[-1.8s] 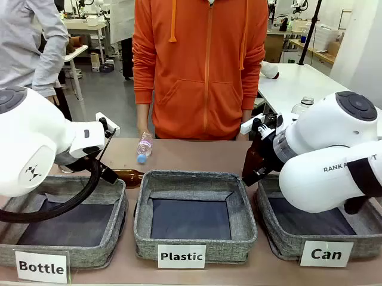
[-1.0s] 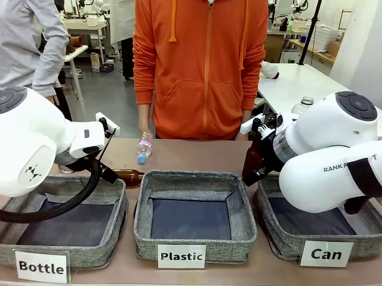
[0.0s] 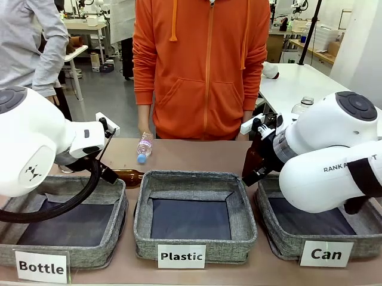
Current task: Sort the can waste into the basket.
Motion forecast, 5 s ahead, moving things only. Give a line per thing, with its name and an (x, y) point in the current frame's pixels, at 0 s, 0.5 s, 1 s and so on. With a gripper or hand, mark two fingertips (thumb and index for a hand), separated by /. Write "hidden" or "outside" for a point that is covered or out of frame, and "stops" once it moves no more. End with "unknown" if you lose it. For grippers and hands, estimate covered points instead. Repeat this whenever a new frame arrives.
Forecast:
brown glass bottle: (125, 178) (125, 178) (125, 178) (125, 178) (125, 178) (125, 178) (127, 172) (137, 142) (146, 113) (131, 119) (81, 183)
hand on the left: (150, 139)/(145, 147) (151, 140)/(146, 147) (151, 140)/(146, 147) (155, 137)/(151, 143) (160, 134)/(157, 140) (150, 148)/(147, 158) (138, 157)/(136, 173) (136, 133)/(137, 148) (133, 110)/(138, 123) (116, 119)/(123, 137) (93, 174)/(68, 186)
robot's left gripper: (114, 182)/(93, 168) (121, 184)/(100, 173) (79, 145)/(61, 153) outside outside outside outside outside outside outside outside
robot's right gripper: (264, 167)/(244, 182) (266, 166)/(244, 177) (327, 139)/(305, 133) outside outside outside outside outside outside/(368, 156) (378, 163)/(364, 162) (357, 165)/(348, 170)

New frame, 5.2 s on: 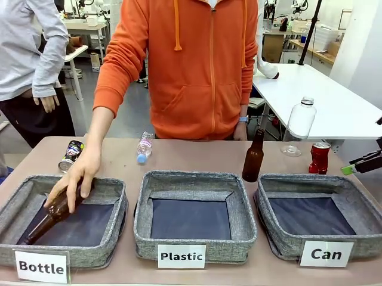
brown glass bottle: (61, 209) (63, 219) stops
large clear plastic bottle: (298, 127) (298, 127) (298, 127) (298, 127) (298, 127) (298, 127) (298, 127) (299, 126) (278, 116) (239, 111) (208, 122)
crushed red can: (319, 159) (319, 159) (319, 159) (319, 159) (319, 159) (319, 159) (319, 159) (325, 157) (347, 153) hidden (380, 189)
hand on the left: (84, 196)/(46, 206) (107, 173)/(76, 181) (162, 132)/(159, 137) (147, 137)/(143, 144) (144, 138)/(141, 146) (144, 139)/(141, 146) (152, 139)/(147, 147) (152, 139)/(147, 147) (152, 139)/(148, 146) stops
hand on the right: (234, 139)/(238, 146) (237, 139)/(241, 147) (239, 142)/(243, 149) (229, 141)/(233, 148) (230, 140)/(235, 145) (233, 138)/(240, 141) (285, 124)/(305, 112) (291, 121)/(313, 121) (282, 106)/(291, 123) (253, 97)/(247, 125) (221, 116)/(213, 141)
robot's right gripper: (350, 166)/(342, 171) (341, 165)/(334, 170) (334, 163)/(327, 168) (333, 159)/(325, 164) (327, 161)/(320, 168) (322, 157)/(315, 163) (316, 155)/(312, 159) (315, 155)/(312, 158) (381, 150)/(377, 151) outside/(380, 174) (376, 198)/(379, 203)

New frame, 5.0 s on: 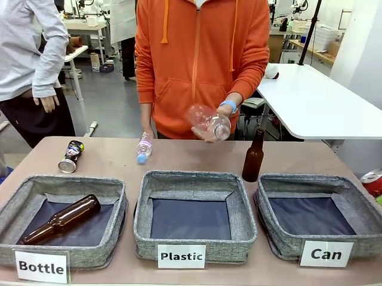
small plastic bottle with blue cap: (144, 147) (144, 147) (144, 147) (144, 147) (144, 147) (144, 147) (144, 147) (144, 147) (154, 144) (175, 136) (189, 142)
large clear plastic bottle: (208, 122) (203, 153) (199, 203) (198, 224) stops
crushed red can: (380, 189) (353, 176) (350, 182) (319, 207) (303, 222) stops
hand on the left: (153, 136)/(149, 144) (153, 135)/(149, 142) (151, 135)/(148, 143) (148, 136)/(144, 144) (144, 138)/(141, 145) (144, 138)/(140, 146) (145, 136)/(142, 142) (157, 123)/(155, 129) (164, 133)/(152, 144) (177, 128)/(173, 148) (184, 125)/(189, 148)
hand on the right: (221, 116)/(213, 141) (224, 142)/(208, 174) (231, 142)/(214, 170) (223, 130)/(209, 139) (224, 135)/(222, 137) (227, 143)/(232, 150) (226, 143)/(230, 151) (228, 144)/(233, 151) (234, 144)/(239, 151) (237, 144)/(242, 151) (238, 144)/(242, 151)
robot's left gripper: outside outside outside outside outside outside outside outside outside outside (1, 135)/outside
robot's right gripper: (376, 198)/(379, 203) (338, 179)/(341, 184) (343, 174)/(350, 187) (346, 176)/(356, 192) (343, 172)/(356, 191) (336, 147)/(346, 142) (347, 132)/(351, 108) stops

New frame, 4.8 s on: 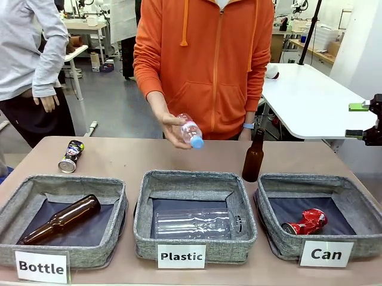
brown glass bottle: (254, 158) (254, 158) (254, 158) (254, 158) (254, 158) (254, 158) (254, 158) (254, 158) (244, 147) (220, 125) (198, 120)
small plastic bottle with blue cap: (189, 130) (188, 160) (187, 190) (187, 202) stops
crushed black can: (71, 156) (71, 156) (71, 156) (71, 156) (71, 156) (71, 156) (72, 155) (70, 143) (45, 137) (10, 143) (12, 145)
hand on the left: (185, 122)/(190, 147) (183, 129)/(187, 148) (182, 137)/(184, 149) (170, 140)/(171, 149) (153, 140)/(149, 147) (149, 141)/(144, 148) (145, 141)/(140, 148) (149, 140)/(145, 147) (161, 137)/(157, 143) (188, 125)/(180, 137) (201, 112)/(191, 131)
hand on the right: (239, 144)/(243, 151) (236, 144)/(240, 151) (233, 144)/(237, 151) (229, 143)/(234, 150) (225, 143)/(229, 150) (224, 144)/(229, 151) (226, 140)/(230, 147) (238, 143)/(251, 159) (242, 140)/(254, 159) (225, 124)/(224, 135) (216, 119)/(209, 128)
robot's left gripper: outside (27, 117)/(11, 133) (29, 118)/(13, 133) (70, 121)/(47, 134) (80, 147)/(56, 154) (82, 158)/(62, 161) (78, 158)/(68, 159) (77, 150)/(68, 152) (76, 126)/(68, 129) (10, 157)/(4, 157) (20, 157)/(15, 157)

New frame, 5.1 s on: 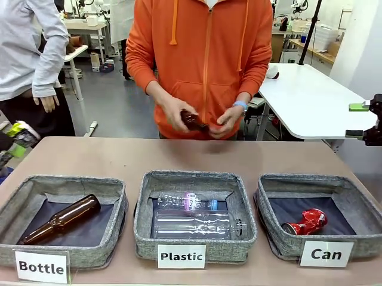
brown glass bottle: (192, 121) (122, 163) (94, 208) (97, 217) (97, 221) stops
crushed black can: (14, 145) (32, 129) hidden hidden hidden (87, 127) (227, 154) (296, 174) (315, 185) (320, 185) (312, 181)
hand on the left: (196, 114)/(187, 131) (135, 150)/(111, 165) (112, 193)/(79, 206) (121, 177)/(98, 193) (140, 152)/(128, 164) (155, 133)/(151, 139) outside outside outside outside (173, 142)/(169, 148)
hand on the right: (219, 122)/(210, 131) (239, 140)/(244, 147) (236, 138)/(239, 144) (233, 139)/(237, 146) (228, 141)/(233, 148) (224, 143)/(229, 150) outside outside outside outside outside
robot's left gripper: (26, 156)/(22, 154) (47, 142)/(47, 137) outside outside outside (102, 138)/(104, 132) (265, 173)/(265, 160) (301, 191)/(304, 178) (325, 214)/(326, 202) (328, 202)/(329, 189) (318, 191)/(316, 179)
robot's right gripper: (345, 133)/(349, 108) (345, 133)/(349, 108) (345, 133)/(349, 108) (345, 133)/(349, 108) (345, 133)/(349, 108) (352, 137)/(354, 112) outside outside outside stops

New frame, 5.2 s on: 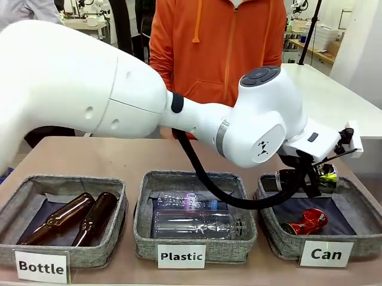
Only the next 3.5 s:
crushed red can: (305, 222) (312, 227) (314, 230) stops
crushed black can: (307, 179) (314, 209) (298, 206) stops
hand on the left: (173, 142)/(169, 148) (182, 142)/(177, 149) (178, 141)/(173, 148) (170, 140)/(165, 147) (165, 141)/(161, 148) stops
robot's left gripper: (317, 194)/(312, 174) (327, 197)/(320, 173) (328, 191)/(319, 163) (303, 157)/(290, 133) (202, 112)/(181, 104) (101, 133)/(84, 136) (47, 129)/(39, 138) (63, 133)/(51, 139)
robot's right gripper: outside outside outside outside (354, 166)/(355, 142) (314, 145)/(318, 118) (305, 137)/(307, 110) (307, 136)/(310, 109)

